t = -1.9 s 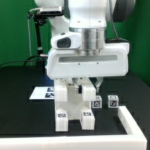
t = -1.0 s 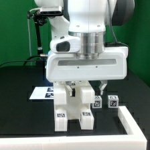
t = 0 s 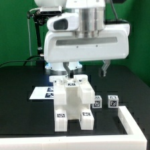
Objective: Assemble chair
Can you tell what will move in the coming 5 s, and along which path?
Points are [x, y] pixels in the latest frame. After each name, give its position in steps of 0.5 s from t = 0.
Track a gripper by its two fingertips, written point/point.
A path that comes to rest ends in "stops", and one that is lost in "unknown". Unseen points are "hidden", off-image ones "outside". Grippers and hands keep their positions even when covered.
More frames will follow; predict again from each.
white chair assembly: [72, 101] [72, 101] [72, 101] [72, 101] [72, 101] [72, 101] [72, 101] [72, 101] [69, 101] [67, 101] [67, 101]
gripper: [74, 77]/[99, 75] [96, 60]/[121, 60] [102, 62]/[127, 62] [109, 82]/[132, 83] [108, 85]/[131, 85] [111, 93]/[133, 94] [112, 97]/[134, 98] [110, 97]/[132, 99] [104, 98]/[126, 100] [107, 97]/[129, 99] [110, 97]/[132, 99]

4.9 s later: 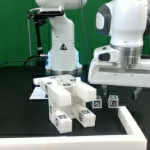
white cube nut with markers: [113, 101] [113, 102] [113, 102] [112, 102] [112, 102] [114, 99] [116, 94] [110, 84] [103, 72] [94, 69] [85, 70]
gripper: [110, 97]/[132, 98] [111, 99]/[132, 100] [110, 97]/[132, 98] [108, 99]/[130, 100] [107, 102]/[128, 104] [113, 103]/[122, 104] [112, 98]/[121, 99] [114, 68]/[124, 68] [107, 69]/[117, 69] [87, 73]/[97, 73] [75, 72]/[86, 72]

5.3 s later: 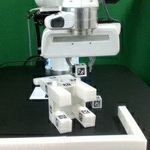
white cube nut with markers: [81, 70] [80, 72] [79, 73] [79, 74] [79, 75] [79, 76] [79, 76] [78, 76] [79, 76] [79, 76] [77, 76]
gripper: [75, 72]/[85, 72] [74, 75]/[84, 74] [73, 75]/[84, 75] [73, 75]/[83, 75] [73, 79]/[83, 78] [73, 80]/[83, 80] [73, 80]/[83, 80] [66, 81]/[90, 80] [70, 80]/[85, 80] [72, 80]/[82, 80] [72, 80]/[81, 80]

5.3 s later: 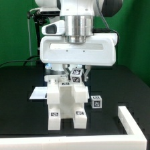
white chair assembly: [66, 101] [66, 100] [66, 100] [66, 100] [66, 100] [66, 100] [66, 100] [64, 100] [62, 101] [64, 102] [66, 102]
gripper: [72, 80]/[82, 81] [73, 80]/[81, 81] [69, 78]/[90, 80] [67, 79]/[91, 79] [66, 78]/[89, 75] [68, 78]/[87, 74] [68, 78]/[86, 74] [73, 77]/[81, 75] [71, 78]/[80, 76] [70, 77]/[81, 77] [71, 77]/[81, 78]

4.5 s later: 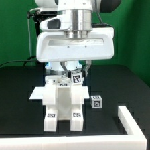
white chair assembly: [64, 102] [66, 102] [69, 102] [69, 102] [69, 102] [69, 103] [69, 103] [70, 103] [72, 103] [72, 103] [73, 103]
white cube nut with markers: [76, 78] [78, 78] [81, 78] [81, 79] [81, 79] [82, 79] [82, 79] [83, 79] [84, 79] [85, 79] [86, 79]
gripper: [70, 77]/[81, 77] [71, 77]/[81, 78] [75, 77]/[83, 78] [71, 76]/[93, 77] [70, 78]/[94, 76] [72, 79]/[92, 76] [77, 78]/[86, 76] [77, 77]/[88, 77] [80, 77]/[89, 78] [75, 77]/[96, 78] [74, 78]/[98, 78]

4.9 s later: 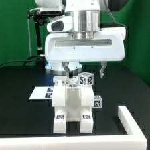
white cube nut with markers: [86, 79] [86, 79] [86, 79] [86, 79] [87, 80] [88, 80] stops
gripper: [73, 78]/[97, 78] [77, 78]/[100, 76] [78, 78]/[92, 76] [80, 78]/[89, 77] [80, 77]/[91, 77] [83, 77]/[93, 78] [76, 77]/[100, 77] [77, 79]/[100, 77] [80, 81]/[97, 77] [84, 80]/[90, 78] [83, 79]/[91, 78]

